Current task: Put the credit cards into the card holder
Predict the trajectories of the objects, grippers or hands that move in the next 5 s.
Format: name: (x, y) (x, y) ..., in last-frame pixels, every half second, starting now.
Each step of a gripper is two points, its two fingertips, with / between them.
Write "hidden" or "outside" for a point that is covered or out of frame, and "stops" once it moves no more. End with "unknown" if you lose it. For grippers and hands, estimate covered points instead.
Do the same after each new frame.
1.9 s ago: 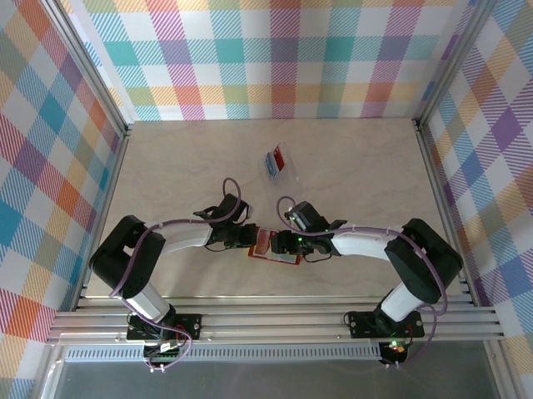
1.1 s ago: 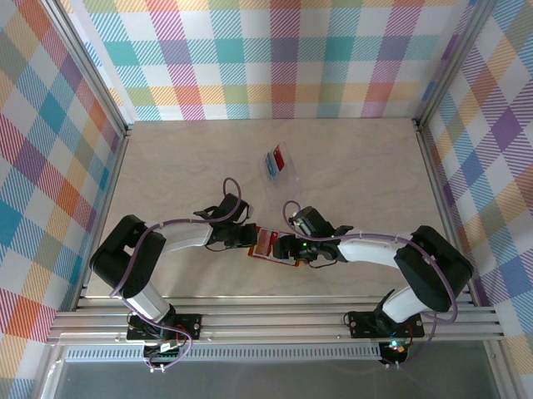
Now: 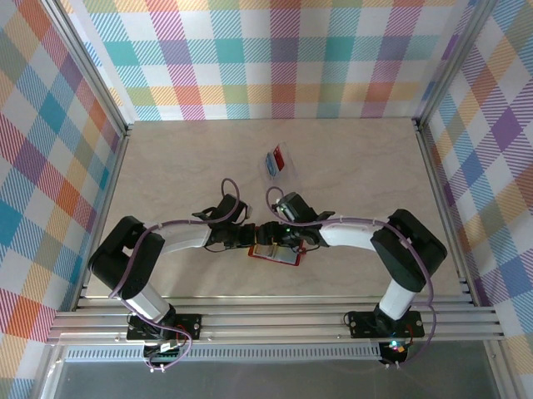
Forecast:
robot's left gripper: (254, 241)/(255, 241) (247, 242)/(247, 242) (240, 239)/(244, 238) (243, 241)/(249, 239) (247, 242)/(253, 240) stops
robot's right gripper: (257, 240)/(271, 241) (250, 238)/(264, 239) (244, 236)/(259, 238) (245, 234)/(261, 235) (259, 197)/(279, 197) (265, 163)/(280, 161) (270, 158)/(284, 154) (269, 161)/(282, 156) (265, 163)/(278, 159) stops

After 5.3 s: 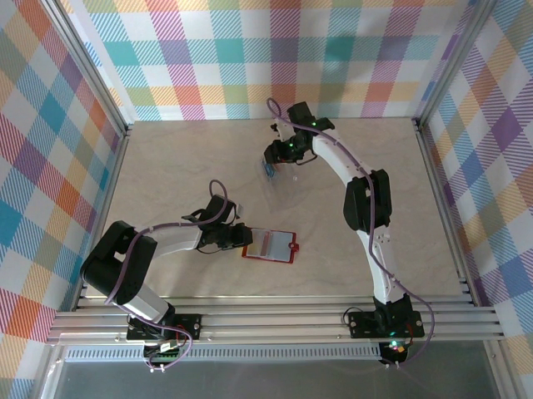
red credit card: (276, 158) hidden hidden hidden hidden hidden (263, 164) (262, 163) (267, 169) (275, 181) (277, 218)
clear plastic card stand: (278, 180) (277, 180) (277, 180) (276, 181) (274, 182) (272, 182) (270, 182) (269, 182) stops
blue credit card: (268, 169) (268, 169) (268, 169) (265, 170) (262, 171) (260, 172) (258, 173) (255, 175) (253, 176) stops
robot's right gripper: (266, 162)/(273, 161) (266, 160)/(274, 160) (267, 161)/(276, 160) (262, 166)/(272, 164) (261, 166)/(268, 165) (261, 167)/(267, 166) (262, 167)/(265, 167) (262, 166)/(264, 166) (265, 163)/(265, 163) (282, 150)/(282, 150) (285, 227)/(286, 227)

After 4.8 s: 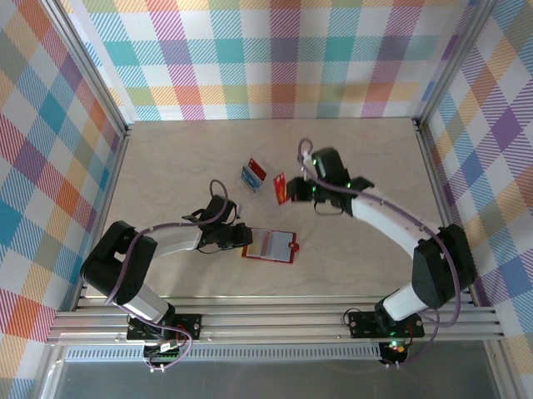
red credit card: (280, 189) (277, 235) (276, 243) (273, 244) (271, 243) (269, 242) (265, 241) stops
robot's right gripper: (287, 190)/(287, 190) (285, 241)/(285, 241) (281, 243)/(282, 243) (280, 245)/(280, 245) (277, 241)/(277, 241) (272, 244)/(272, 244) (265, 243)/(265, 243) (266, 240)/(275, 241) (278, 236)/(287, 235) (281, 238)/(290, 237) (285, 237)/(285, 237)

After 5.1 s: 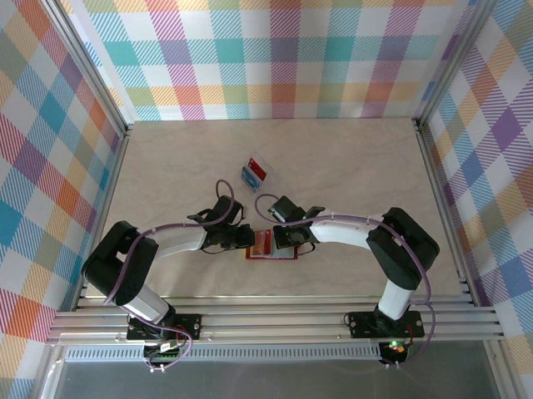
robot's right gripper: (284, 238)/(284, 238) (282, 231)/(287, 229) (285, 234)/(292, 232) (285, 232)/(285, 232) (280, 233)/(280, 233) (267, 227)/(268, 227) (260, 229)/(261, 229) (255, 233)/(261, 232) (255, 237)/(269, 237) (263, 247)/(278, 246) (269, 245)/(276, 244)

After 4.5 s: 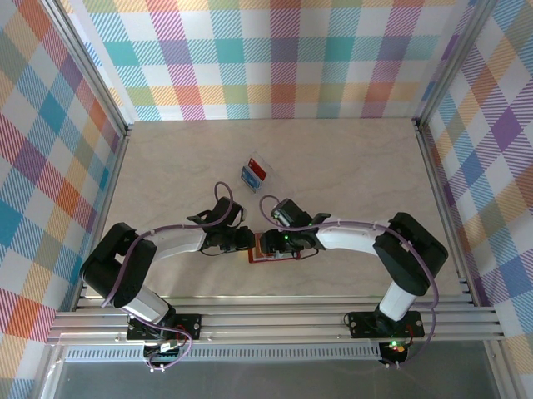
robot's left gripper: (249, 245)/(253, 244) (249, 245)/(253, 244) (249, 245)/(254, 244) (245, 245)/(251, 244) (241, 246)/(248, 244) (243, 242)/(251, 239) (239, 237)/(247, 234) (234, 227)/(240, 223) (238, 200)/(243, 195) (246, 195)/(251, 190) (248, 193)/(252, 189)
robot's right gripper: (263, 247)/(278, 246) (269, 245)/(276, 244) (262, 248)/(266, 247) (254, 250)/(266, 248) (247, 253)/(261, 250) (255, 239)/(265, 237) (256, 175)/(267, 173) (252, 168)/(262, 165) stops

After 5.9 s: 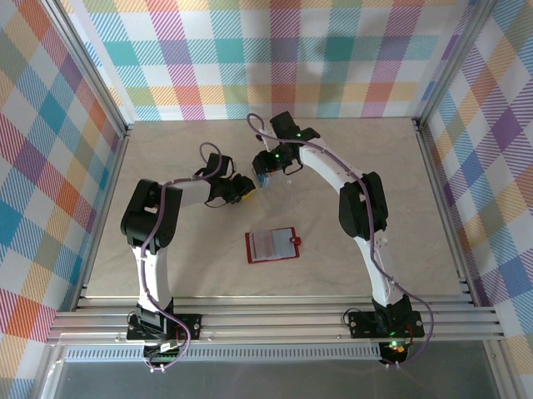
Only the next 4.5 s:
clear plastic card stand: (272, 185) (273, 185) (274, 185) (275, 185) (278, 183) (281, 183) (282, 183) stops
blue credit card: (260, 176) (261, 176) (261, 176) (263, 176) (266, 175) (267, 175) (268, 175) (269, 175) stops
dark red credit card: (266, 169) (266, 169) (267, 169) (269, 168) (271, 168) (273, 167) (275, 167) stops
robot's left gripper: (250, 193)/(254, 189) (250, 193)/(254, 189) (250, 193)/(254, 189) (249, 189)/(253, 186) (250, 176)/(252, 173) (253, 171)/(256, 166) (256, 167)/(259, 162) (260, 162)/(263, 156) (264, 162)/(265, 160) (270, 157)/(270, 157)
robot's right gripper: (256, 170)/(264, 168) (253, 170)/(261, 168) (254, 172)/(263, 169) (254, 171)/(264, 169) (258, 168)/(268, 167) (261, 166)/(270, 166) (263, 163)/(272, 164) (263, 163)/(272, 164) (264, 164)/(272, 165) (270, 156)/(280, 157)

